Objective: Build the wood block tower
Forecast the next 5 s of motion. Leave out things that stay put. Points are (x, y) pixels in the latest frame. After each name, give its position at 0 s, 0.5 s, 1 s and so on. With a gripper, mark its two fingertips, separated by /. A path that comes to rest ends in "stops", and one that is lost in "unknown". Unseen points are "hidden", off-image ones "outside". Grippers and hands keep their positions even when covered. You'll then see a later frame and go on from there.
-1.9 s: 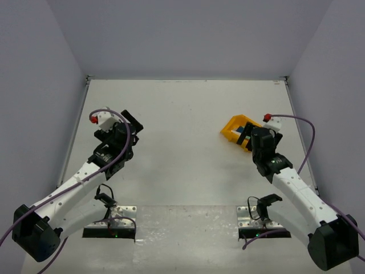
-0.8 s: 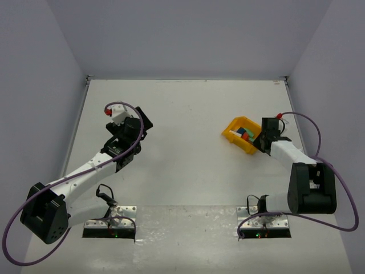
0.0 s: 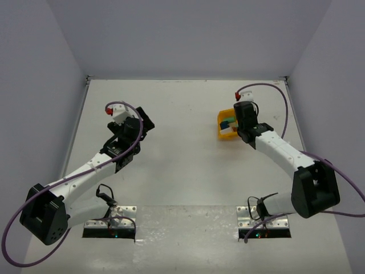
yellow plastic bin: (233, 123) (231, 121) (227, 119) (221, 120) (217, 122) (210, 121) (206, 121) (223, 120) (243, 119) (244, 114) (250, 112)
white flat block: (226, 131) hidden hidden hidden (200, 148) stops
natural wood block: (233, 125) hidden hidden hidden hidden hidden hidden (201, 138) stops
blue block: (224, 125) hidden hidden hidden hidden hidden hidden (209, 138) stops
red block: (235, 129) hidden hidden hidden hidden hidden hidden (196, 135) stops
green cylinder block: (229, 120) hidden hidden hidden hidden hidden hidden (196, 128) stops
robot's left gripper: (128, 125)/(146, 116) (130, 125)/(149, 117) (131, 125)/(150, 117) (136, 126)/(154, 119) (147, 129)/(165, 125) (133, 132)/(151, 125) (131, 129)/(149, 121) (132, 129)/(149, 120) (134, 128)/(152, 120) stops
robot's right gripper: (249, 122)/(250, 122) (240, 117)/(241, 117) (232, 117)/(232, 116) (228, 115)/(229, 115) (225, 119)/(226, 119) (215, 118)/(216, 118) (207, 120)/(207, 120) (220, 119)/(220, 119) (250, 120)/(250, 119) (259, 128)/(260, 129) (267, 118)/(267, 119)

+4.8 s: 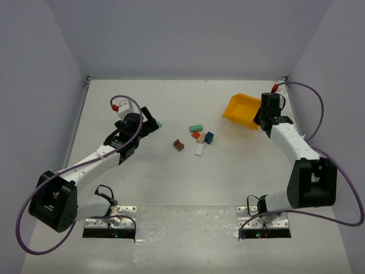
yellow plastic bin: (244, 111) (260, 113) (262, 117) stops
robot's left gripper: (136, 127)/(154, 120) (138, 127)/(155, 120) (139, 128)/(157, 121) (141, 129)/(158, 123) stops
robot's right gripper: (260, 118)/(261, 118) (275, 121)/(276, 122) (265, 118)/(278, 131) (227, 127)/(244, 130) (208, 145)/(224, 138) (199, 147)/(216, 140) (201, 149)/(220, 143) (195, 149)/(213, 146) (193, 153)/(208, 151) (198, 150)/(202, 149) (196, 168)/(198, 163)

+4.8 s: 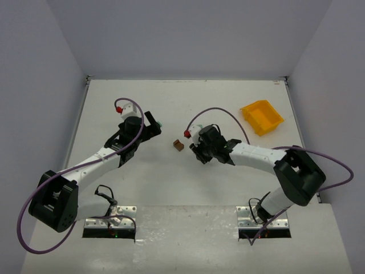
robot's right gripper: (198, 158)/(201, 154) (196, 173)/(196, 168) (191, 175)/(191, 171) (188, 175)/(189, 167) (184, 167)/(191, 150) (195, 135)/(209, 124) (195, 140)/(209, 130) (196, 143)/(209, 134) (197, 142)/(204, 136) (196, 125)/(206, 121) (209, 159)/(220, 158)

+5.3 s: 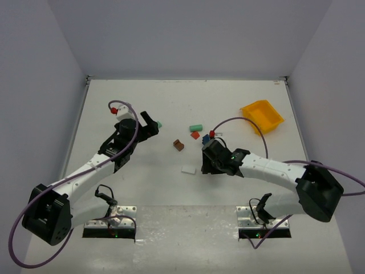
robot's right gripper: (204, 169)/(214, 169) (198, 172)/(208, 173) (197, 172)/(207, 173) (195, 171)/(207, 173) (194, 171)/(208, 173) (192, 170)/(210, 164) (202, 180)/(218, 170) (198, 178)/(215, 169) stops

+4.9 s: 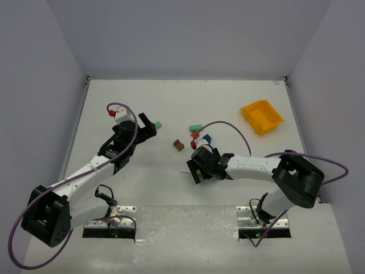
robot's right gripper: (197, 176)/(214, 169) (196, 176)/(214, 169) (196, 176)/(214, 169) (196, 176)/(214, 169) (197, 176)/(215, 170) (195, 166)/(213, 162) (195, 172)/(211, 162) (199, 179)/(208, 167) (199, 174)/(201, 170) stops

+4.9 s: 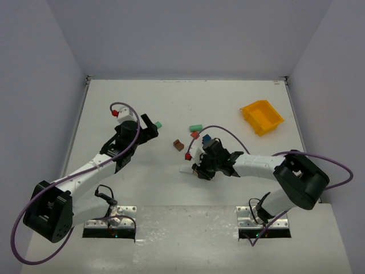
robot's left gripper: (138, 132)/(155, 126) (138, 132)/(155, 126) (138, 132)/(155, 126) (138, 132)/(156, 126) (139, 132)/(156, 127) (141, 132)/(158, 127) (159, 137)/(177, 136) (159, 138)/(177, 136) (169, 139)/(186, 145) (176, 136)/(191, 144) (173, 139)/(186, 146)
robot's right gripper: (199, 176)/(201, 172) (198, 177)/(200, 173) (197, 177)/(199, 172) (196, 176)/(198, 171) (194, 182)/(199, 165) (194, 156)/(207, 140) (228, 136)/(245, 141) (219, 140)/(236, 142) (215, 144)/(231, 144) stops

